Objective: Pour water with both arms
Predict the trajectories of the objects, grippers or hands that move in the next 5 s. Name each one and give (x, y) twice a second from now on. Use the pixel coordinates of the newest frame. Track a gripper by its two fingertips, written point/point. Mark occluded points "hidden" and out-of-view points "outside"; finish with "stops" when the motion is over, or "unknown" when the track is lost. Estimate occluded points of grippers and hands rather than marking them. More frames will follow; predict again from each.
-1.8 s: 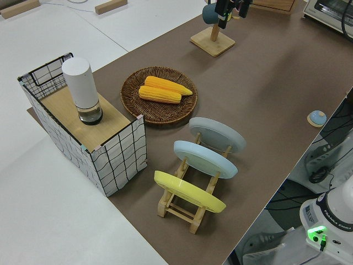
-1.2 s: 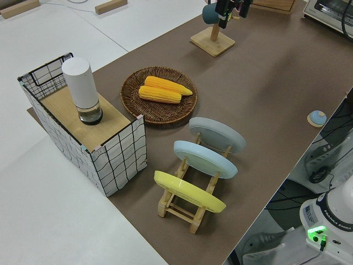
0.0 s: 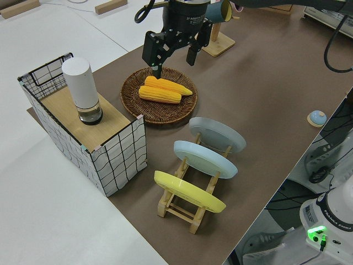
white bottle with clear base: (83, 91) (83, 91) (83, 91) (83, 91) (83, 91) (83, 91) (83, 91) (83, 91) (83, 90) (82, 90) (82, 78)
robot's left gripper: (189, 63)/(157, 75) (167, 92)/(132, 108) (142, 90)/(108, 109) (116, 87)/(85, 109) (104, 81)/(76, 103) (101, 85)/(74, 106) (102, 90)/(74, 109) (102, 87)/(74, 105) (94, 90)/(76, 102) (94, 90)/(75, 102) (95, 84)/(76, 96)

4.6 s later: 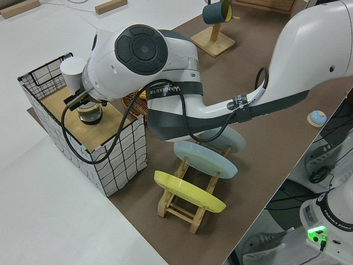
white bottle with clear base: (82, 90) (82, 75) (97, 55) (121, 33) (152, 31) (184, 29) (205, 29) (212, 32) (218, 35) (224, 38) (233, 42)
pink mug: hidden (261, 1) (265, 13) (269, 32) (260, 49) (252, 65) (245, 75) (242, 75) (239, 75) stops
robot's left gripper: (94, 90)/(75, 102) (95, 80)/(76, 92) (103, 59)/(83, 72) (133, 33)/(115, 45) (161, 36)/(146, 48) (194, 32)/(183, 43) (215, 28)/(206, 39) (221, 33)/(212, 43) (228, 38)/(219, 47) (228, 39)/(220, 48) (241, 43)/(232, 51)
robot's right gripper: outside outside outside (279, 21)/(278, 22) (273, 46)/(272, 46) (263, 61)/(261, 61) (254, 71)/(253, 72) (251, 70)/(244, 70) (256, 62)/(239, 60) (268, 37)/(251, 35) (290, 5)/(275, 5)

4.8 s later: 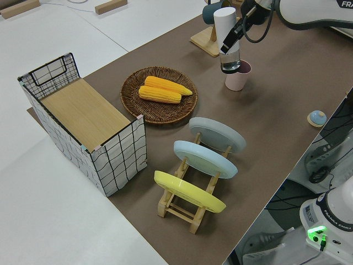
white bottle with clear base: (228, 40) (241, 45) (253, 49) (262, 55) (263, 61) (264, 64) (264, 67) (265, 69) stops
robot's left gripper: (233, 41)/(225, 50) (249, 45)/(241, 53) (261, 51)/(253, 59) (268, 56)/(259, 64) (268, 62)/(259, 69) (267, 67)/(258, 75) (269, 70)/(261, 77) stops
robot's right gripper: (280, 19)/(264, 18) outside outside outside outside outside outside outside outside stops

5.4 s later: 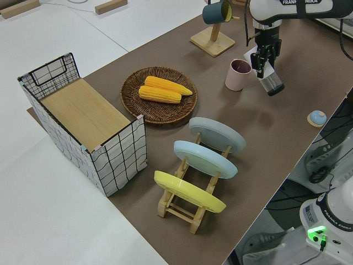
white bottle with clear base: (264, 71) (266, 69) (267, 68) (268, 67) (268, 67) (268, 67) (268, 66) (268, 66) (267, 65) (265, 64) (256, 64)

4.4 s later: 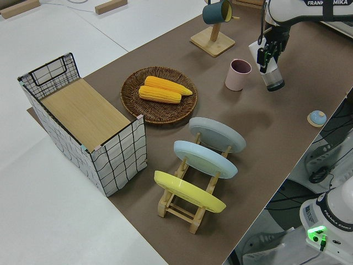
white bottle with clear base: (266, 65) (258, 64) (250, 63) (223, 53) (195, 45) (168, 38) (140, 31) (114, 45) (96, 62) (85, 79) (80, 89)
robot's left gripper: (272, 65)/(263, 72) (269, 64)/(260, 71) (257, 64)/(250, 71) (227, 57)/(221, 66) (203, 38)/(198, 48) (174, 26)/(165, 36) (149, 32)/(135, 42) (124, 46)/(105, 57) (105, 71)/(85, 83) (94, 84)/(74, 96) (92, 89)/(72, 102)

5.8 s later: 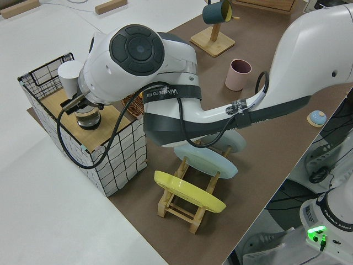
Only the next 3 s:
robot's left gripper: (92, 95)/(73, 107) (92, 94)/(72, 107) (95, 90)/(66, 109) (103, 100)/(73, 122) (131, 90)/(102, 111) (180, 57)/(155, 76) (215, 33)/(195, 49)

